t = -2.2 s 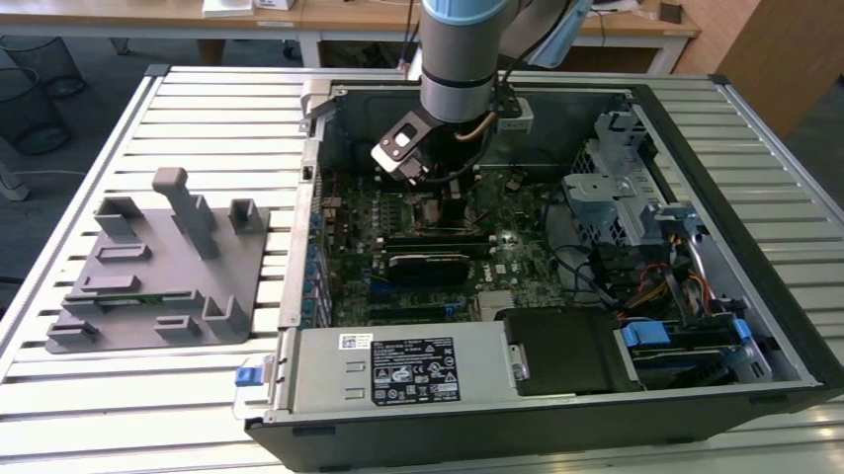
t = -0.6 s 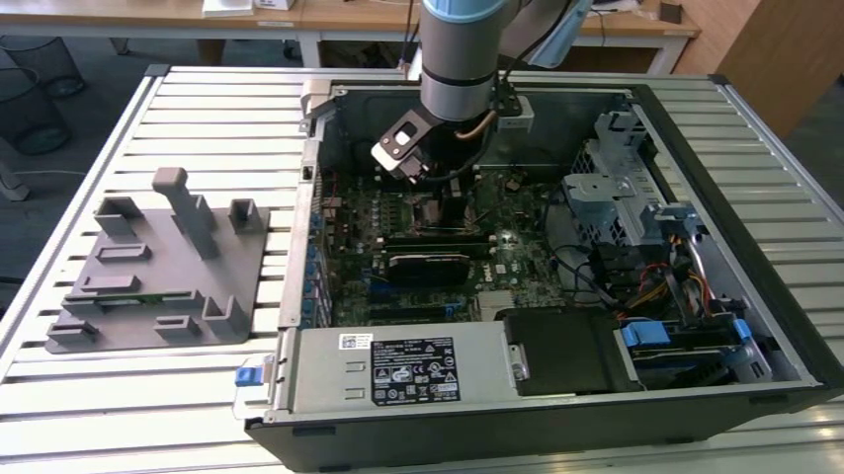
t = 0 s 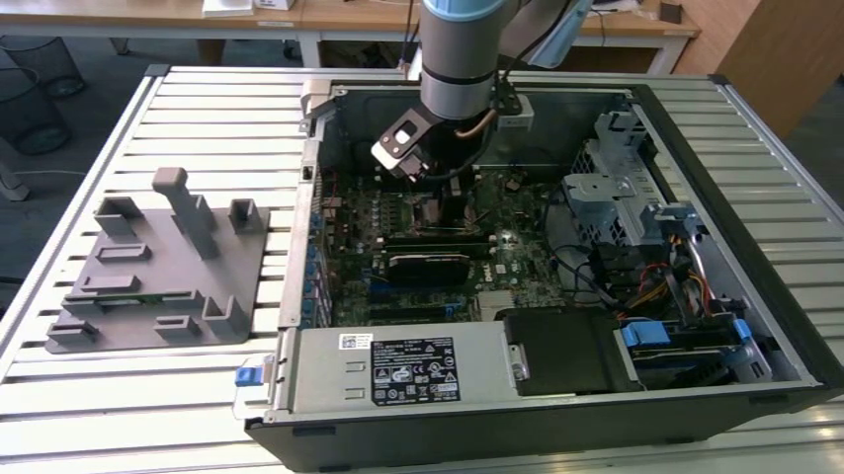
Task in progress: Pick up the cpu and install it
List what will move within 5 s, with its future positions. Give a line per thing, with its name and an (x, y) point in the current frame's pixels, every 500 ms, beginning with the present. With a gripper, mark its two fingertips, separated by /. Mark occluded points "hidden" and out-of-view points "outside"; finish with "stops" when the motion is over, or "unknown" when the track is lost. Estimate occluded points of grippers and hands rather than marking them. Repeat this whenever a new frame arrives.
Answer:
gripper: (444, 233)/(439, 206) (444, 232)/(439, 206) (444, 230)/(439, 203) (444, 225)/(440, 200) (443, 219)/(441, 204) (442, 213)/(442, 208) stops

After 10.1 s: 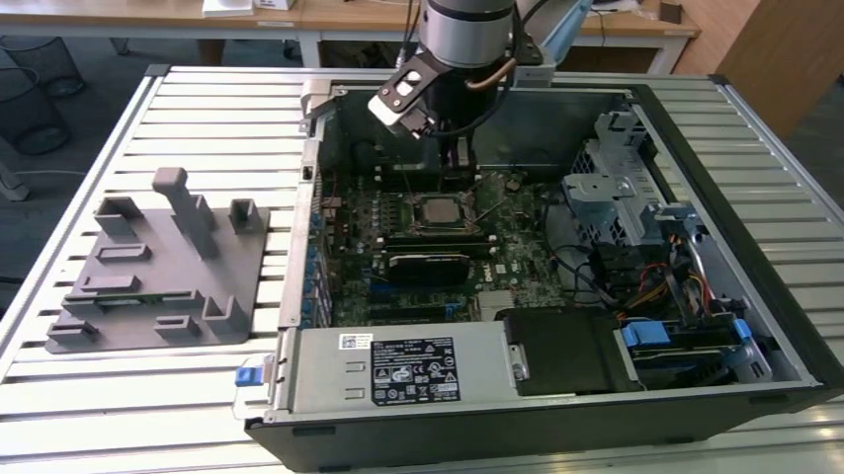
gripper: (447, 196)/(447, 196) (447, 199)/(447, 198) (449, 201)/(449, 200) (454, 201)/(453, 200) (454, 197)/(454, 196) (454, 194)/(454, 194) (455, 194)/(455, 194) (459, 194)/(459, 194) (462, 194)/(462, 194) (465, 194)/(465, 194) (470, 193)/(470, 193)

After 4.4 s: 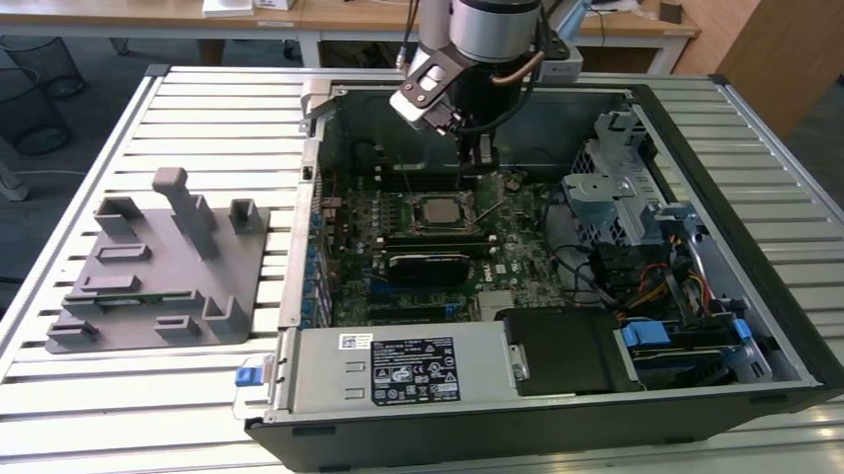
gripper: (465, 194)/(465, 194) (469, 194)/(469, 193) (472, 193)/(472, 192) (475, 192)/(475, 191) (479, 191)/(479, 191) (486, 190)/(485, 190) (491, 189)/(491, 189) (494, 189)/(494, 189) (496, 189)/(496, 189) (500, 188)/(500, 188) (506, 187)/(506, 186)

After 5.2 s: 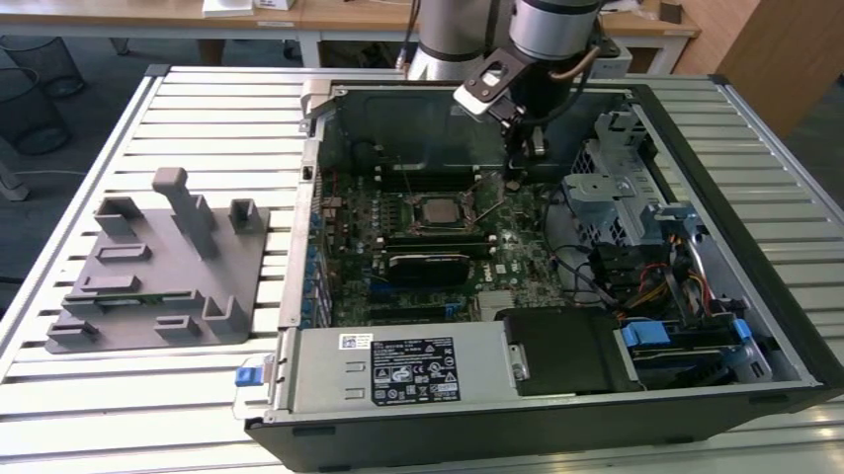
gripper: (508, 185)/(508, 184) (511, 185)/(510, 184) (512, 187)/(512, 187) (511, 192)/(511, 191) (509, 193)/(509, 192) (507, 193)/(507, 193) (507, 193)/(507, 193) (504, 193)/(504, 193) (500, 193)/(500, 193) (496, 194)/(496, 193) (492, 194)/(492, 193)

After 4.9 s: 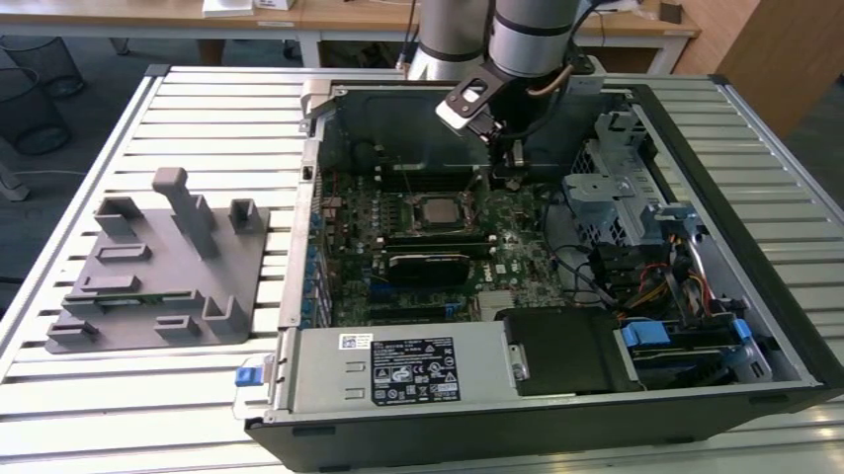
metal CPU socket retention plate: (475, 194) (472, 193) (469, 192) (466, 192) (446, 208) stops
gripper: (493, 194)/(493, 193) (489, 194)/(489, 193) (485, 194)/(485, 194) (480, 194)/(479, 194) (474, 194)/(474, 194) (468, 194)/(468, 194) (461, 195)/(461, 194) (454, 196)/(454, 195) (449, 201)/(449, 201) stops

